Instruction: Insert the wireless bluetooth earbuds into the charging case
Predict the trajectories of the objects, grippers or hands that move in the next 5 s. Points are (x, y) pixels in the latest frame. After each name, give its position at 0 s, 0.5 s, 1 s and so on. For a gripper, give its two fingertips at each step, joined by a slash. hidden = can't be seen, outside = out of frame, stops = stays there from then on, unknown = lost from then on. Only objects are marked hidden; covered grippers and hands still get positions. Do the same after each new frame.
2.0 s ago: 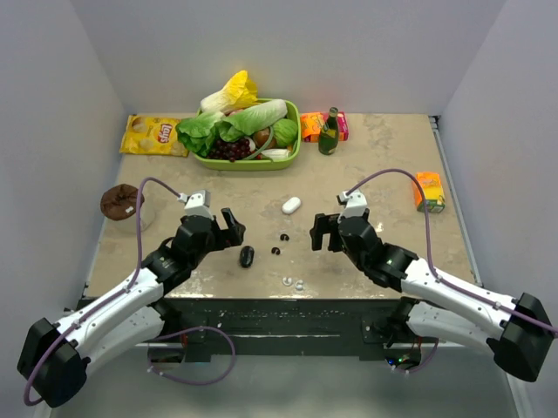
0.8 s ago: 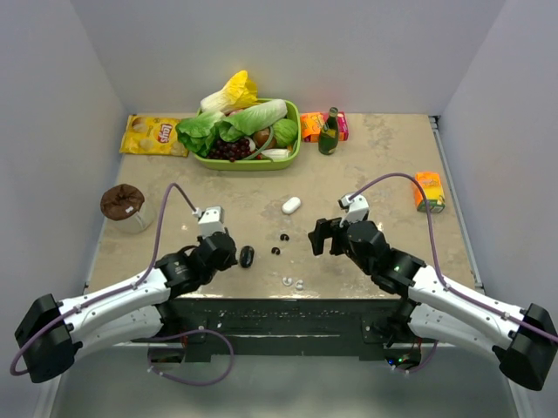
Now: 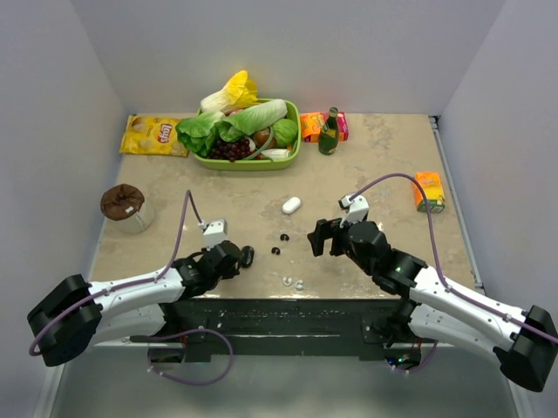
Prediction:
black charging case: (247, 256) (251, 256) (256, 254) (258, 253) (258, 253) hidden hidden hidden hidden hidden (257, 229)
robot's left gripper: (233, 262)/(233, 262) (242, 261)/(242, 261) (250, 260)/(250, 260) (240, 254)/(253, 255) (233, 251)/(260, 259) (240, 250)/(266, 262) (242, 249)/(268, 263) (245, 249)/(269, 262) (248, 250)/(267, 261) (250, 232)/(270, 242) (248, 224)/(266, 240)
robot's right gripper: (309, 235)/(336, 227) (309, 236)/(337, 228) (309, 236)/(337, 228) (310, 240)/(338, 231) (308, 242)/(335, 233) (307, 242)/(334, 232) (307, 242)/(334, 232) (307, 242)/(334, 232) (307, 243)/(334, 232) (301, 234)/(328, 223) (286, 223)/(312, 209)

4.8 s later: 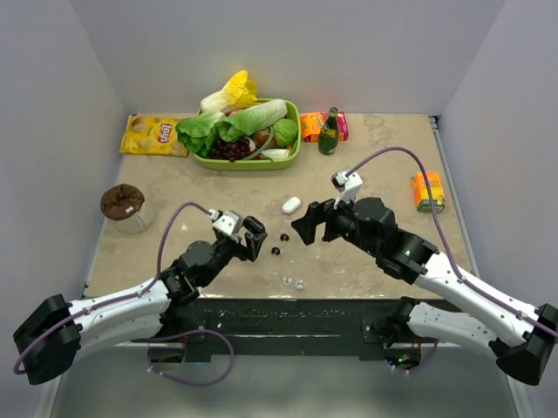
black charging case: (254, 226) (262, 232) (265, 236) (265, 238) (265, 238) (266, 237) (267, 237) (267, 237) (267, 237) (267, 237) (276, 233)
robot's left gripper: (246, 221)/(266, 232) (256, 223)/(272, 241) (260, 227)/(276, 247) (261, 228)/(276, 249) (260, 228)/(275, 249) (259, 228)/(274, 248) (259, 228)/(274, 248) (259, 228)/(275, 249) (259, 228)/(274, 248) (258, 228)/(274, 247) (260, 227)/(280, 252)
robot's right gripper: (293, 223)/(319, 211) (280, 233)/(305, 218) (267, 240)/(289, 223) (264, 243)/(287, 227) (265, 241)/(288, 224) (267, 236)/(291, 221) (270, 231)/(289, 218) (270, 231)/(282, 223) (270, 232)/(279, 226) (273, 231)/(274, 230) (282, 226)/(283, 226)

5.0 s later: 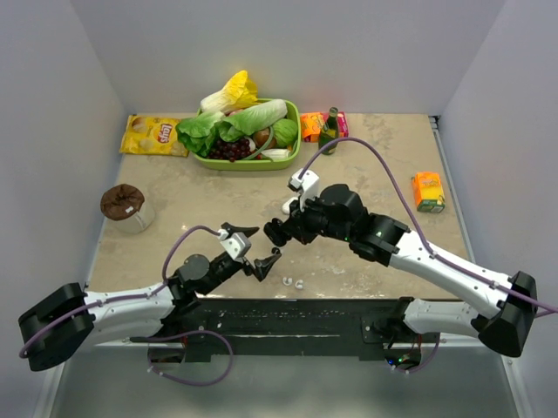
black charging case: (276, 233) (284, 246) (289, 256) (286, 261) (284, 263) (283, 262) (282, 260) (282, 260) (282, 259) (263, 247) (249, 238)
robot's left gripper: (259, 228)/(280, 252) (273, 241)/(287, 269) (280, 253)/(287, 280) (280, 248)/(289, 273) (282, 249)/(289, 273) (283, 246)/(289, 270) (286, 254)/(289, 271) (288, 261)/(288, 269) (284, 263)/(285, 271) (263, 245)/(266, 253) (253, 238)/(257, 246)
robot's right gripper: (282, 226)/(283, 225) (284, 238)/(285, 238) (292, 247)/(293, 246) (288, 252)/(289, 250) (286, 253)/(286, 252) (286, 253)/(286, 252) (285, 252)/(285, 251) (285, 253)/(286, 252) (277, 257)/(288, 234) (296, 226)/(308, 218) (285, 253)/(295, 246)

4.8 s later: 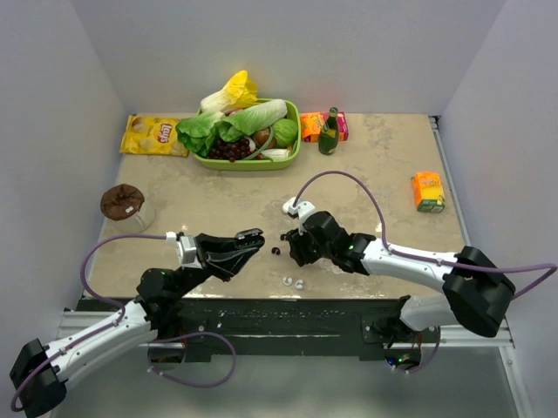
black charging case: (249, 238) (248, 239) (248, 240) (248, 241) (249, 241) (249, 241) (249, 241) (250, 242) (250, 243) (260, 250) (275, 260)
black earbud: (276, 251) (276, 251) (276, 251) hidden hidden hidden hidden hidden hidden (294, 238) (294, 256)
robot's left gripper: (254, 238)/(257, 246) (252, 239)/(256, 247) (252, 240)/(256, 248) (252, 240)/(256, 248) (254, 241)/(257, 248) (253, 241)/(256, 248) (253, 242)/(257, 249) (254, 242)/(257, 250) (254, 243)/(258, 250) (262, 246)/(265, 253) (277, 262)/(279, 270)
robot's right gripper: (290, 254)/(301, 247) (282, 252)/(287, 249) (281, 252)/(283, 251) (279, 252)/(280, 251) (274, 255)/(277, 252) (274, 250)/(281, 245) (272, 251)/(279, 245) (269, 251)/(275, 247) (270, 250)/(271, 249) (302, 215)/(303, 214) (298, 260)/(299, 258)

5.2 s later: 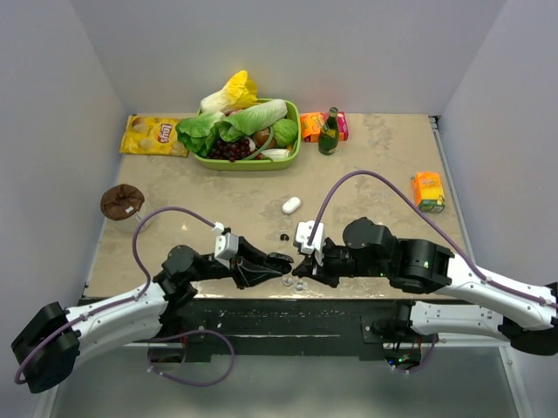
black charging case: (280, 262) (280, 266) (279, 271) (279, 273) (278, 272) (279, 273) stops
robot's left gripper: (282, 263)/(282, 272) (285, 271)/(284, 279) (285, 275)/(283, 284) stops
robot's right gripper: (296, 270)/(296, 268) (292, 275)/(292, 273) (289, 274)/(289, 272) (286, 275)/(286, 274) (286, 279)/(287, 271) (296, 272)/(300, 253) (285, 278)/(295, 247) (279, 280)/(290, 249) (282, 270)/(296, 243) (285, 259)/(301, 234) (281, 267)/(295, 239)

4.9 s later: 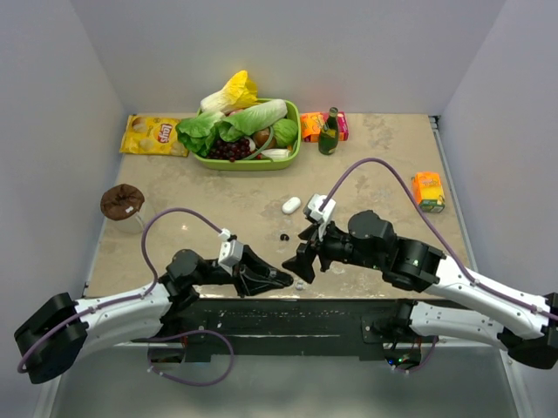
robot's left gripper: (284, 275)/(284, 284) (286, 273)/(285, 282) (285, 272)/(285, 280) (285, 272)/(284, 281) (285, 272)/(285, 281) (285, 272)/(285, 281) (286, 273)/(286, 282) (286, 260)/(287, 289) (284, 254)/(288, 284) (278, 256)/(282, 283) (285, 265)/(284, 288)
robot's right gripper: (283, 264)/(298, 236) (279, 277)/(290, 249) (281, 270)/(293, 246) (284, 261)/(294, 243) (283, 262)/(288, 251) (281, 265)/(285, 256) (282, 264)/(284, 260) (285, 267)/(286, 263) (286, 267)/(287, 263) (286, 260)/(287, 256) (286, 265)/(287, 261)

